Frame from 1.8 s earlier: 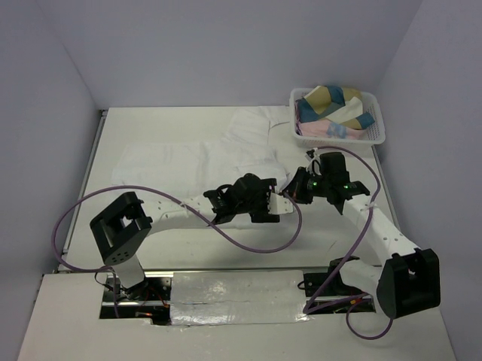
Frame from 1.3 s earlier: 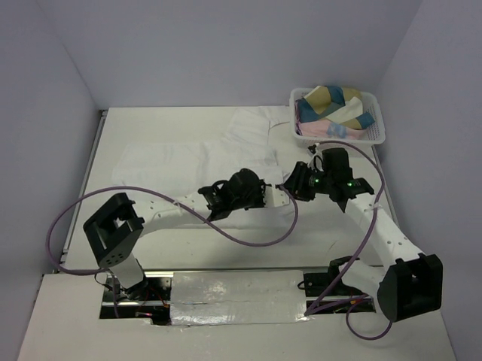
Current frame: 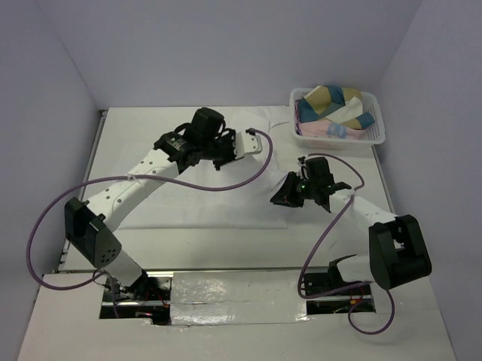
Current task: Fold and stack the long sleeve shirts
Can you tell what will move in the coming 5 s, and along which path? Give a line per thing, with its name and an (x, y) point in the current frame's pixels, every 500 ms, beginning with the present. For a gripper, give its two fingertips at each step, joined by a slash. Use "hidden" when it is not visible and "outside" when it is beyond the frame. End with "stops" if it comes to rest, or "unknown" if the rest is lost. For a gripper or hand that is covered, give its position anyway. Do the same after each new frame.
robot's left gripper: (239, 158)/(239, 158) (235, 187)/(235, 187) (234, 165)/(234, 165) (226, 135)/(226, 135) (225, 156)/(225, 156) (234, 186)/(234, 186) (249, 193)/(249, 193) (243, 180)/(243, 180) (245, 189)/(245, 193) (243, 205)/(243, 225) (246, 188)/(248, 211)
robot's right gripper: (271, 200)/(273, 201) (270, 201)/(273, 202) (261, 200)/(263, 202) (258, 191)/(259, 193) (258, 186)/(260, 188) (278, 180)/(281, 182) (286, 188)/(289, 189) (287, 191)/(291, 192) (288, 196)/(292, 197) (291, 196)/(295, 197) (285, 198)/(290, 199)

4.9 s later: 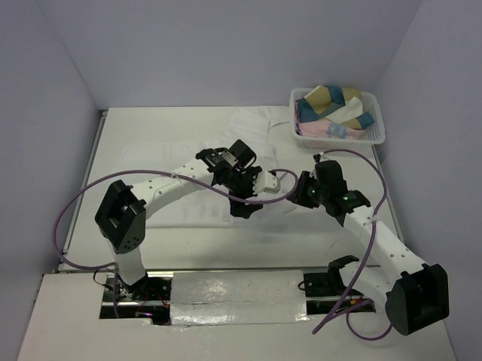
white long sleeve shirt: (205, 178) (205, 178) (205, 178) (207, 184) (209, 190) (209, 197) stops
robot's left gripper: (249, 195)/(249, 217) (181, 161)/(197, 176) (85, 215)/(109, 215) (111, 219)/(115, 219) (112, 232)/(112, 232) (104, 238)/(121, 243) (82, 183)/(103, 188) (113, 154)/(131, 159) (120, 163)/(138, 164) (131, 168)/(145, 168) (142, 168)/(142, 168)
robot's right gripper: (287, 197)/(292, 198) (277, 199)/(292, 205) (271, 217)/(284, 223) (277, 219)/(277, 219) (286, 231)/(286, 231) (285, 237)/(305, 249) (286, 198)/(309, 206) (268, 142)/(276, 144) (248, 131)/(263, 136) (255, 149)/(271, 151) (258, 151)/(258, 151)

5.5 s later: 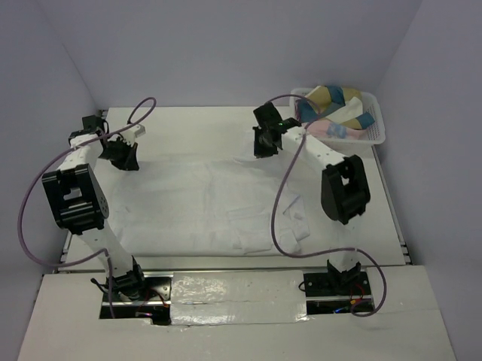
white long sleeve shirt: (210, 202) (213, 214) (214, 217) (214, 217) (214, 218) (214, 217) (214, 215) (214, 214) (214, 214) (213, 214) (210, 217)
robot's left gripper: (138, 168)/(138, 168) (134, 192)/(134, 192) (127, 204)/(128, 220) (131, 195)/(135, 212) (119, 186)/(130, 198) (112, 189)/(128, 201) (123, 197)/(133, 203) (120, 179)/(134, 187) (114, 160)/(131, 168) (119, 156)/(136, 165) (182, 145)/(193, 157)
robot's right gripper: (258, 157)/(258, 157) (267, 187)/(267, 187) (267, 202)/(267, 202) (266, 202)/(266, 202) (270, 211)/(270, 211) (265, 214)/(287, 216) (283, 220)/(300, 227) (286, 186)/(302, 192) (284, 163)/(300, 170) (277, 170)/(280, 171) (268, 169)/(268, 169)

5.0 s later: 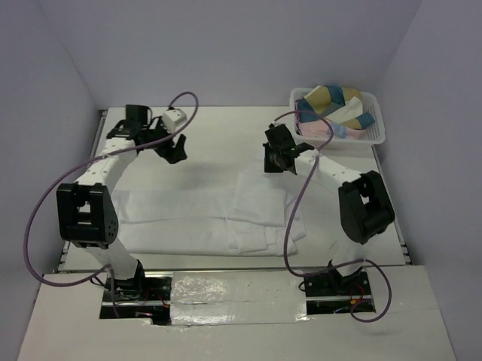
robot's left gripper: (175, 145)/(187, 157) (226, 158)/(236, 167) (240, 170)/(250, 182) (238, 168)/(248, 180) (238, 168)/(248, 180) (238, 168)/(248, 180) (238, 170)/(247, 181) (238, 170)/(247, 181) (235, 164)/(244, 175) (233, 152)/(233, 172) (231, 188)/(224, 209)
robot's right gripper: (269, 169)/(269, 169) (259, 195)/(259, 195) (254, 191)/(269, 191) (279, 182)/(291, 190) (272, 170)/(281, 177) (275, 171)/(275, 171) (268, 173)/(277, 181) (260, 179)/(264, 184) (258, 172)/(258, 172) (244, 188)/(244, 188) (241, 206)/(241, 206)

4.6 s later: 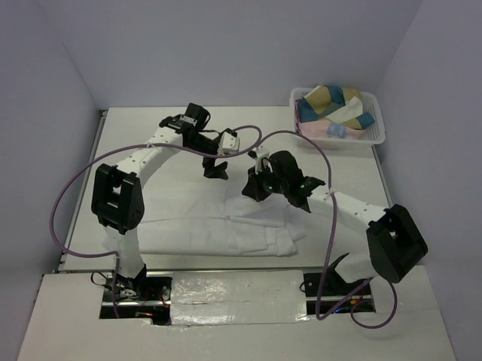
robot's left gripper: (231, 157)/(228, 178) (234, 189)/(227, 210) (243, 191)/(239, 205) (245, 201)/(241, 213) (240, 202)/(240, 202) (244, 214)/(244, 214) (248, 192)/(248, 192) (248, 183)/(248, 183) (246, 158)/(246, 158) (248, 149)/(248, 149) (250, 201)/(250, 201)
robot's right gripper: (242, 192)/(242, 192) (242, 207)/(242, 207) (244, 210)/(244, 210) (243, 209)/(243, 209) (248, 215)/(260, 203) (265, 218)/(284, 210) (281, 207)/(304, 209) (281, 207)/(303, 209) (282, 207)/(304, 209) (282, 206)/(304, 209) (284, 203)/(306, 206)

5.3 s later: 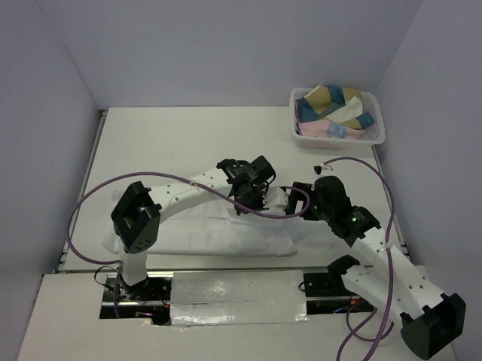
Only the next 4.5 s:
robot's left gripper: (247, 213)/(247, 213) (245, 228)/(245, 228) (247, 228)/(246, 229) (252, 211)/(252, 212) (256, 187)/(256, 211) (257, 171)/(262, 194) (238, 170)/(246, 192) (231, 200)/(238, 216) (234, 211)/(237, 218) (236, 216)/(236, 216)
robot's right gripper: (284, 206)/(306, 209) (287, 210)/(310, 213) (290, 207)/(312, 215) (292, 208)/(314, 216) (290, 207)/(311, 215) (291, 202)/(310, 209) (285, 200)/(294, 203) (270, 208)/(283, 214) (268, 212)/(274, 215) (271, 216)/(271, 216)

